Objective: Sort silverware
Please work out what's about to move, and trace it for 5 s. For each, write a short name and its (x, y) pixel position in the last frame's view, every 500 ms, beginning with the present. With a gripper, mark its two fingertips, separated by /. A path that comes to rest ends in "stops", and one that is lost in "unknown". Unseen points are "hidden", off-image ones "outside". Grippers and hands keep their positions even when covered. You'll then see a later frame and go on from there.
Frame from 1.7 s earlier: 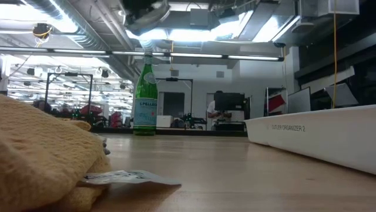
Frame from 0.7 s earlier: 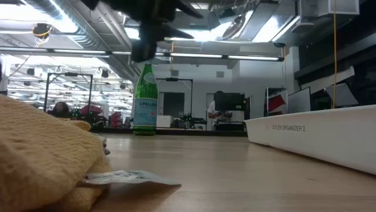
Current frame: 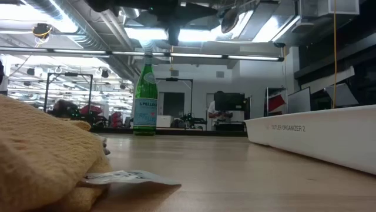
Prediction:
metal spoon: (231, 16) (231, 17) (231, 18) (231, 19) (231, 16) (231, 14) (234, 17) (289, 25) (318, 63) (347, 101) (349, 105)
robot's left gripper: (218, 9)/outside (238, 8)/outside outside (246, 8)/outside (244, 4)/(244, 3) (244, 3)/(244, 3) (247, 8)/(247, 8) (262, 38)/(263, 38) (337, 53)/(337, 53) (369, 103)/(369, 103) (358, 111)/(361, 107)

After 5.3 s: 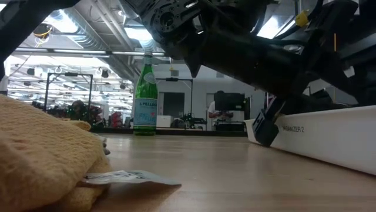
metal spoon: (351, 108) (352, 101) (365, 106) hidden hidden hidden hidden hidden hidden hidden hidden
robot's left gripper: (352, 114)/(362, 103) (350, 97)/(360, 84) (342, 84)/(350, 73) (307, 9)/outside outside outside (90, 6)/(89, 0) (89, 32)/(88, 27) (95, 57)/(94, 52) stops
robot's right gripper: outside outside outside outside outside (320, 1)/(315, 19) outside outside/(266, 11) (304, 0)/(299, 15) (304, 37)/(302, 50) (307, 51)/(305, 62)

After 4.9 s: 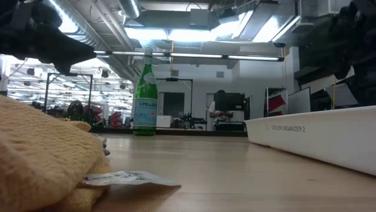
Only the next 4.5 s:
robot's left gripper: (95, 56)/(93, 52) (79, 42)/(71, 38) (87, 49)/(81, 46) (100, 60)/(97, 59) (100, 64)/(98, 62) stops
robot's right gripper: (307, 52)/(305, 63) (311, 29)/(304, 42) (309, 37)/(299, 48) (307, 48)/(297, 59) (307, 57)/(298, 66) stops

